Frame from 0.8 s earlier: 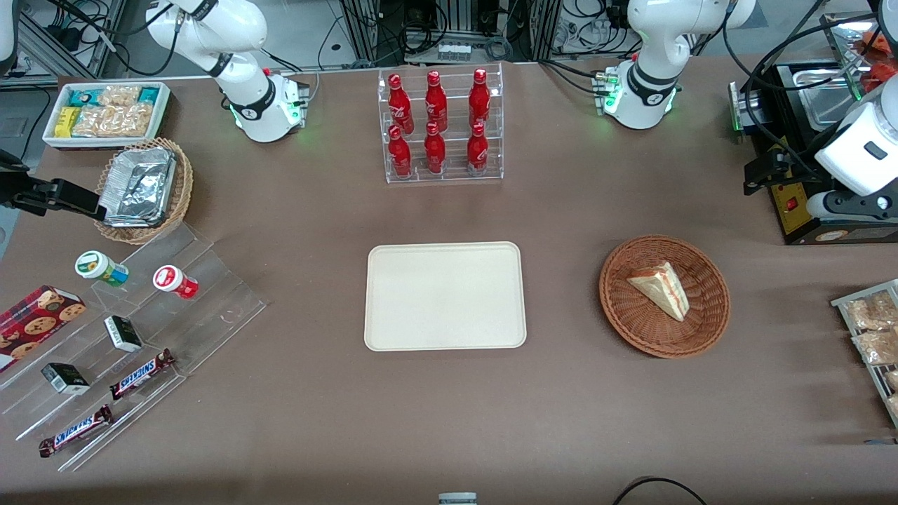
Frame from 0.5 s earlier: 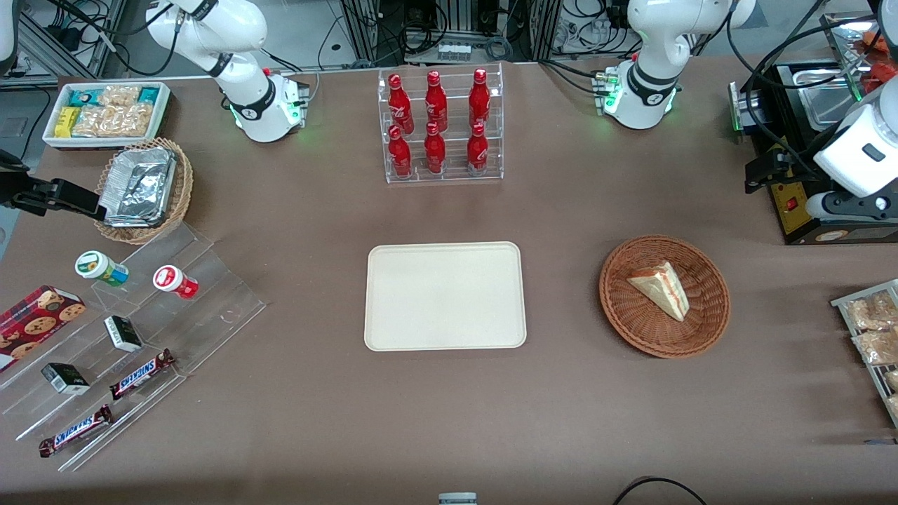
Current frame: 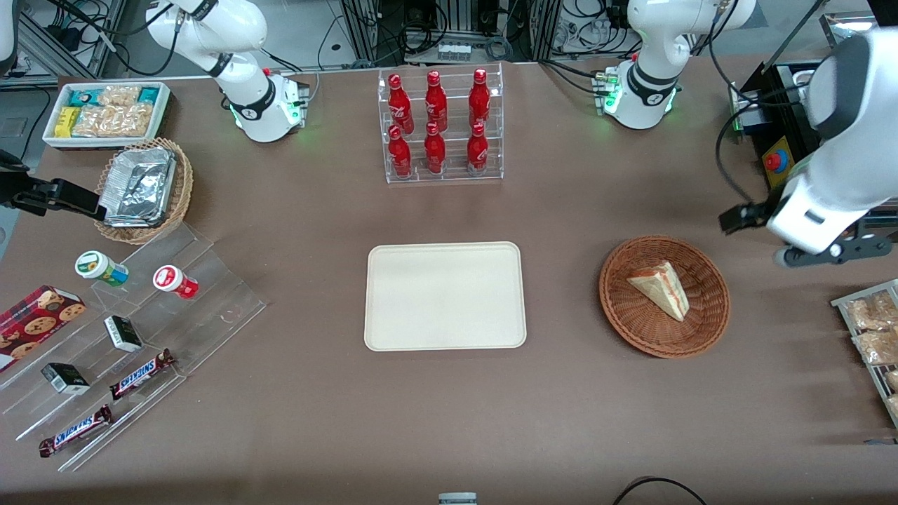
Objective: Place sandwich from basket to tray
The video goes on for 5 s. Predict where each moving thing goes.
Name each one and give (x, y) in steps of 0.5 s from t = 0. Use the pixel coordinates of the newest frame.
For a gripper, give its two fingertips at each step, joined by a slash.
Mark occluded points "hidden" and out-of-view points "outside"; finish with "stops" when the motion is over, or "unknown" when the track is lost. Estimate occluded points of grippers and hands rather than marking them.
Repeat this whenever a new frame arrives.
triangular sandwich: (662, 289) (662, 289) (662, 289) (662, 289) (668, 289) (655, 283) (580, 268) (480, 274) (447, 283) stops
gripper: (727, 231)/(781, 222) (688, 275)/(721, 249) (659, 286)/(685, 259) (649, 289)/(674, 263) (653, 285)/(664, 273) (669, 267)/(674, 262) (570, 240)/(577, 237) (468, 250)/(474, 249) (440, 259)/(447, 259) (443, 268)/(450, 268) (436, 272)/(455, 271)

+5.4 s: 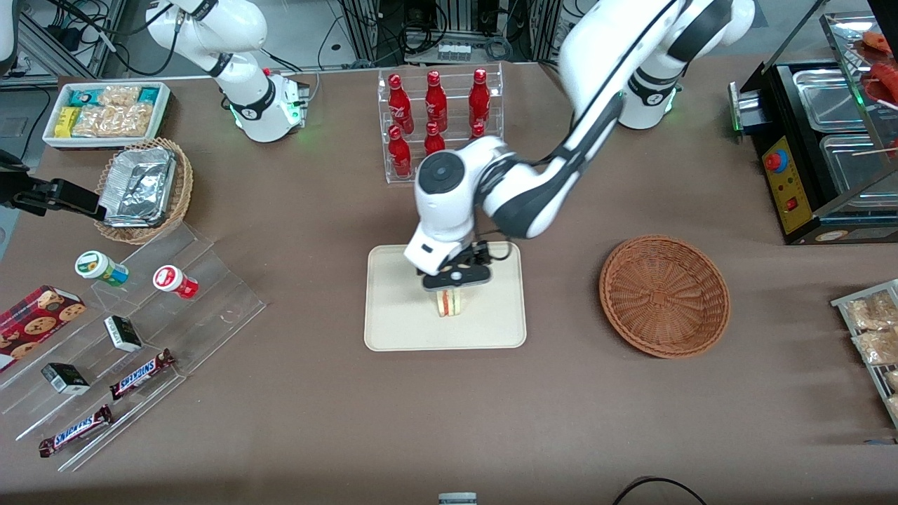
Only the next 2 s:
gripper: (437, 278)/(476, 271) (523, 249)/(570, 237) (650, 212)/(705, 209) (730, 194)/(787, 193) (768, 186)/(828, 185)

